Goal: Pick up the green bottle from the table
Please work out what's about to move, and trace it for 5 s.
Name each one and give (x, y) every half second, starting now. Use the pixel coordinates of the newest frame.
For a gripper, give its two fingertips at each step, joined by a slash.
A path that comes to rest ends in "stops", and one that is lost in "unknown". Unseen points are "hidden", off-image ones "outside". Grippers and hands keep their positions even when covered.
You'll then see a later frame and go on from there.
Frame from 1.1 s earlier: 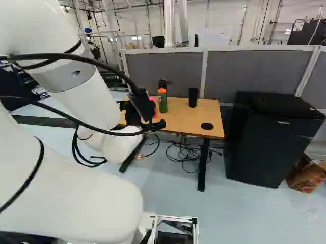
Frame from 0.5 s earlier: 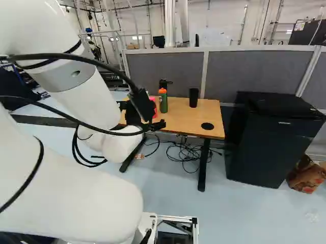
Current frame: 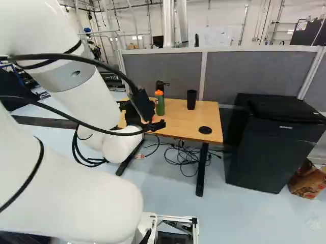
green bottle with orange cap: (159, 103) (152, 106) hidden hidden hidden hidden hidden hidden hidden hidden hidden
black robot gripper: (127, 108)/(153, 110) (127, 108)/(153, 110) (127, 108)/(153, 110) (128, 107)/(153, 109) (127, 104)/(150, 106) (126, 105)/(148, 107) (125, 105)/(146, 107) (125, 105)/(144, 108) (124, 106)/(142, 108) stops

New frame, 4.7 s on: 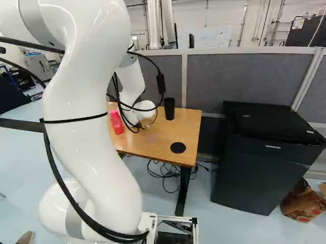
green bottle with orange cap: hidden hidden hidden hidden hidden hidden hidden hidden (145, 107) (146, 111) (148, 117)
black robot gripper: (124, 106)/(141, 108) (124, 104)/(142, 106) (124, 103)/(142, 105) (123, 103)/(143, 105) (123, 103)/(143, 105) (124, 105)/(144, 107) (127, 106)/(139, 108) (130, 104)/(141, 105) (137, 104)/(148, 105) (140, 108)/(151, 110) (142, 114)/(153, 115)

